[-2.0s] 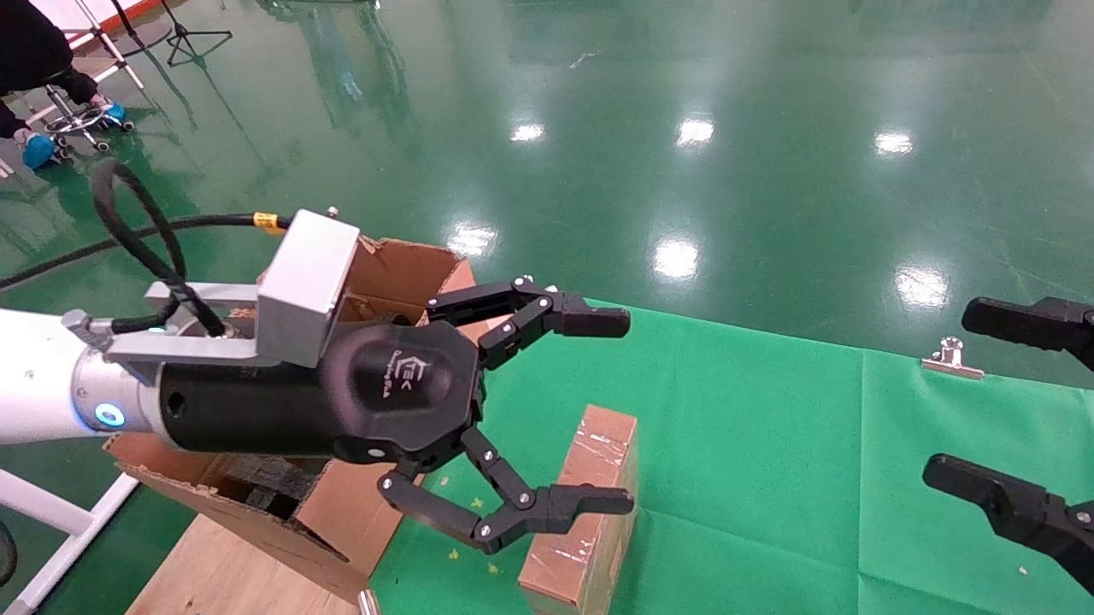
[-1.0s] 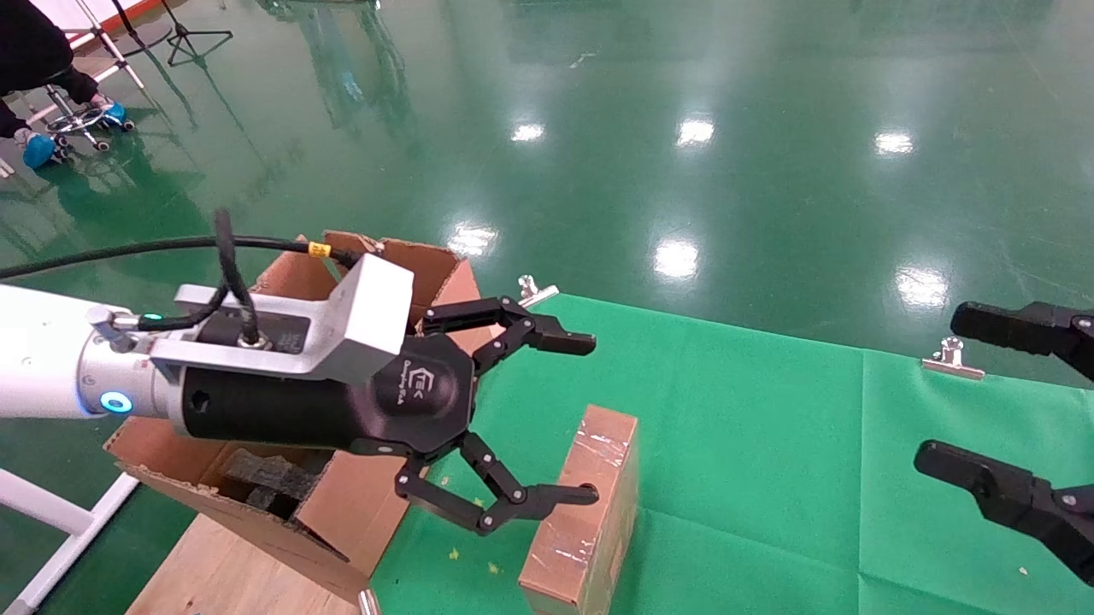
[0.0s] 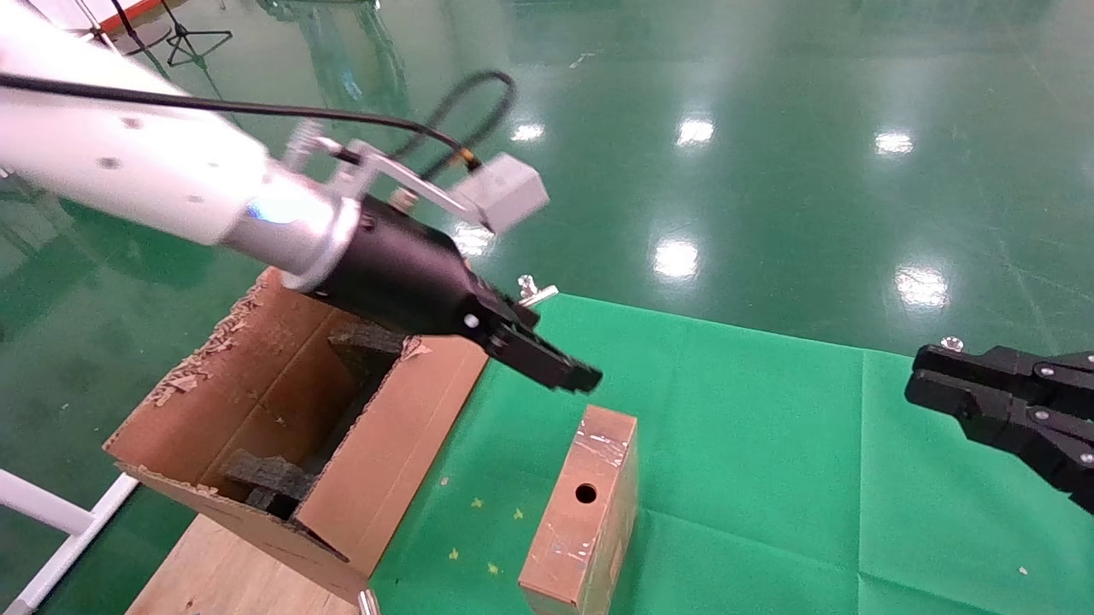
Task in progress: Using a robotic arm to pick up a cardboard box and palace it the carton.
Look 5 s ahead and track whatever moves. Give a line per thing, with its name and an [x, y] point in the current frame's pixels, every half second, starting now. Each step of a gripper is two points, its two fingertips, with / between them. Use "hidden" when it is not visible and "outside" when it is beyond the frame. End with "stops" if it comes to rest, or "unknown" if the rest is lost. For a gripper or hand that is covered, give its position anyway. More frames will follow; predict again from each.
small taped cardboard box: [581, 516] [581, 516] [581, 516] [584, 517] [588, 519] [592, 509] [606, 367] [385, 216] [264, 308] [252, 370] [260, 396]
robot's left gripper: [605, 400]/[560, 345] [639, 489]/[580, 427] [652, 544]/[594, 475] [650, 564]/[594, 492] [651, 559]/[598, 492] [644, 545]/[606, 499] [639, 386]/[623, 365] [432, 194]/[420, 177] [278, 284]/[267, 270] [254, 340]/[243, 329] [252, 382]/[241, 376]

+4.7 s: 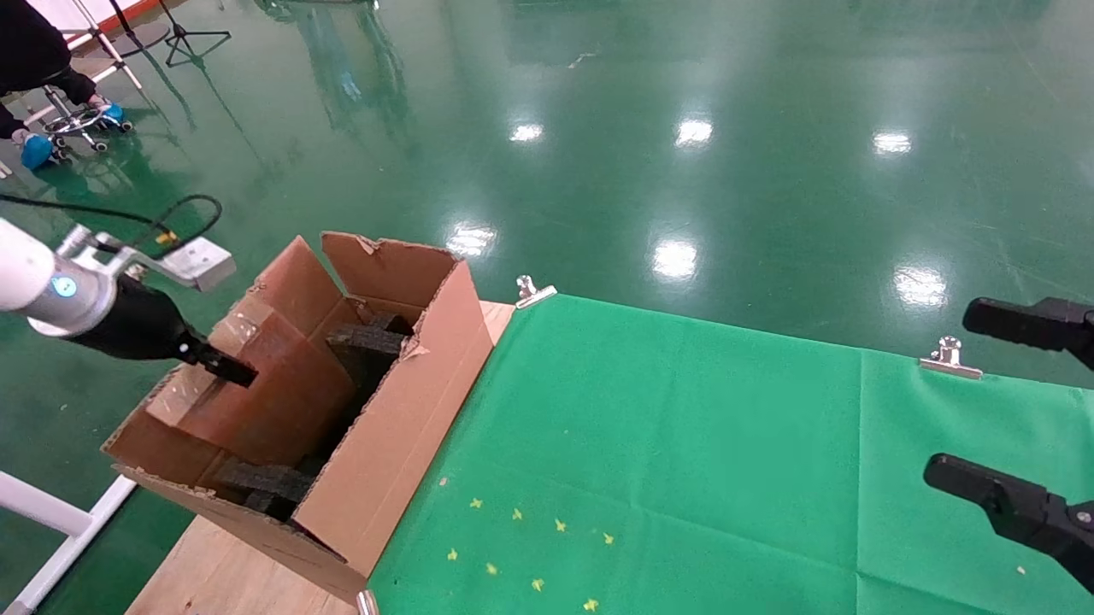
small taped cardboard box: [255, 386] [263, 403] [265, 405] [309, 426] [318, 430] [318, 430] [318, 430] [318, 430] [318, 430] hidden hidden
robot's left gripper: [252, 359]/[241, 351] [254, 390]/[242, 383] [256, 394]/[241, 385] [265, 389]/[236, 373] [291, 337]/[250, 313] [323, 338]/[282, 310] [439, 351]/[409, 314] [534, 371]/[513, 316] [592, 404]/[578, 317] [612, 470]/[611, 330] [610, 505]/[614, 340]

